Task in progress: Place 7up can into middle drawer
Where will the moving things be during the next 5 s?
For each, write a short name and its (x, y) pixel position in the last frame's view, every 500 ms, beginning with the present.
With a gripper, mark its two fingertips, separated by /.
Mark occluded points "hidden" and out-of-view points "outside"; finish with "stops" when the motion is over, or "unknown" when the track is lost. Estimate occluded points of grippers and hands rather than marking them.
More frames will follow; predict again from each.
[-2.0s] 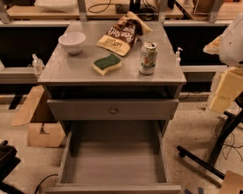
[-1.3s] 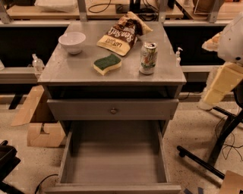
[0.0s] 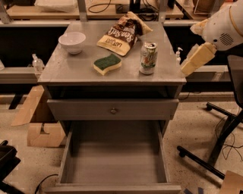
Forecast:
7up soda can: (148, 58) (148, 58) (148, 58) (148, 58) (148, 59) (147, 59) (147, 59) (142, 58) (142, 63) (144, 71) (145, 80)
robot gripper: (179, 75)/(191, 28) (164, 76)/(176, 37) (150, 74)/(163, 41) (143, 71)/(154, 42) (140, 67)/(148, 46) (139, 63)/(144, 49) (137, 63)/(144, 50) (132, 62)/(139, 48) (131, 67)/(138, 52) (131, 76)/(139, 60) (131, 84)/(140, 67)

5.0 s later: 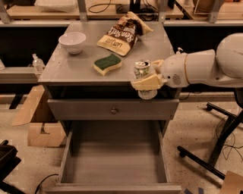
7up soda can: (145, 80) (144, 90) (145, 113) (144, 127) (141, 133) (134, 137) (121, 144) (116, 149) (111, 152) stops
robot gripper: (131, 84)/(140, 67) (131, 94)/(139, 78) (133, 116)/(140, 103) (133, 131)/(139, 117) (130, 138)/(137, 123) (124, 142)/(130, 127) (112, 149)/(118, 135) (107, 153)/(113, 141) (103, 156)/(109, 144) stops

